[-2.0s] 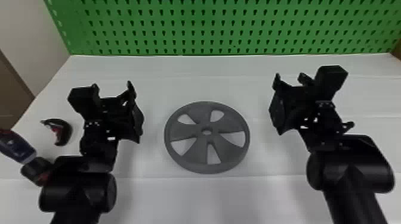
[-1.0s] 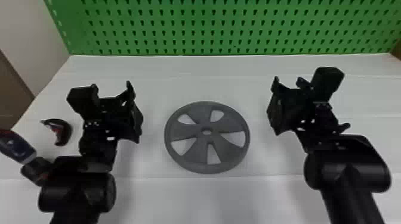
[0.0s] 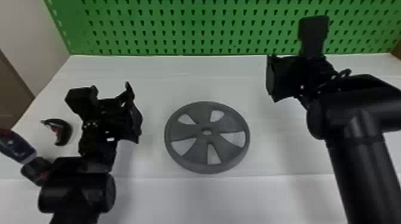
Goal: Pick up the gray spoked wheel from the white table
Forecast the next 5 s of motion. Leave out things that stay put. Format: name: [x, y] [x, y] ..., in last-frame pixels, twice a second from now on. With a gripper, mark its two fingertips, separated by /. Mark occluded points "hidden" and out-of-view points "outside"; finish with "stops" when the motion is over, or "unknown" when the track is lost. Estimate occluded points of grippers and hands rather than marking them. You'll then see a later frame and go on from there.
robot's right gripper: [277, 56]/[300, 54] [275, 51]/[297, 49] [271, 70]/[292, 69] [270, 105]/[289, 106] [270, 122]/[289, 122] [279, 122]/[298, 122] [281, 122]/[301, 123] [280, 124]/[300, 125] [265, 123]/[284, 122] [251, 128]/[269, 124] [243, 133]/[261, 128]

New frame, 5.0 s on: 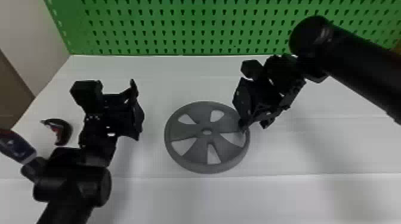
robot's right gripper: [243, 133]/[261, 128] [242, 134]/[260, 129] [242, 134]/[260, 132] [240, 127]/[260, 129] [237, 123]/[256, 127] [241, 123]/[260, 126] [239, 130]/[258, 133] [239, 137]/[258, 141] [238, 139]/[258, 142] [239, 140]/[258, 144] [241, 143]/[254, 145]

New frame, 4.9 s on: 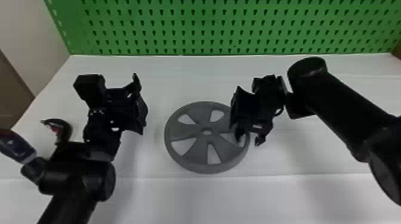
gray spoked wheel: [207, 136] [206, 141] [205, 140] [205, 140] [211, 127] [212, 121] [209, 116] [216, 100] [223, 84] [229, 68] [228, 62]
robot's left gripper: [107, 77]/[137, 76] [107, 77]/[137, 76] [107, 77]/[137, 76] [107, 77]/[137, 76] [105, 80]/[135, 79] [104, 81]/[134, 80] [103, 81]/[133, 80] [103, 82]/[133, 80] [101, 82]/[131, 80] [96, 81]/[127, 79] [95, 81]/[126, 79]
robot's right gripper: [240, 142]/[255, 145] [245, 144]/[248, 145] [245, 145]/[248, 145] [245, 144]/[248, 145] [249, 130]/[252, 131] [254, 123]/[257, 123] [251, 118]/[254, 118] [263, 110]/[266, 110] [270, 86]/[273, 87] [270, 76]/[273, 77] [269, 63]/[272, 64]

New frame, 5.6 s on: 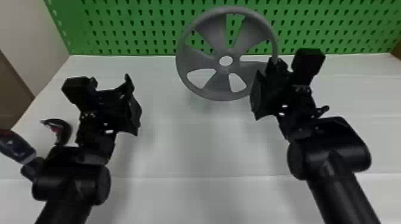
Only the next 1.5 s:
gray spoked wheel: [227, 54] [229, 58] [231, 62] [233, 64]
robot's left gripper: [99, 79]/[130, 76] [104, 77]/[135, 75] [108, 76]/[139, 75] [109, 78]/[140, 77]
robot's right gripper: [272, 59]/[275, 59] [275, 63]/[279, 63] [276, 68]/[279, 68] [280, 69]/[283, 69]

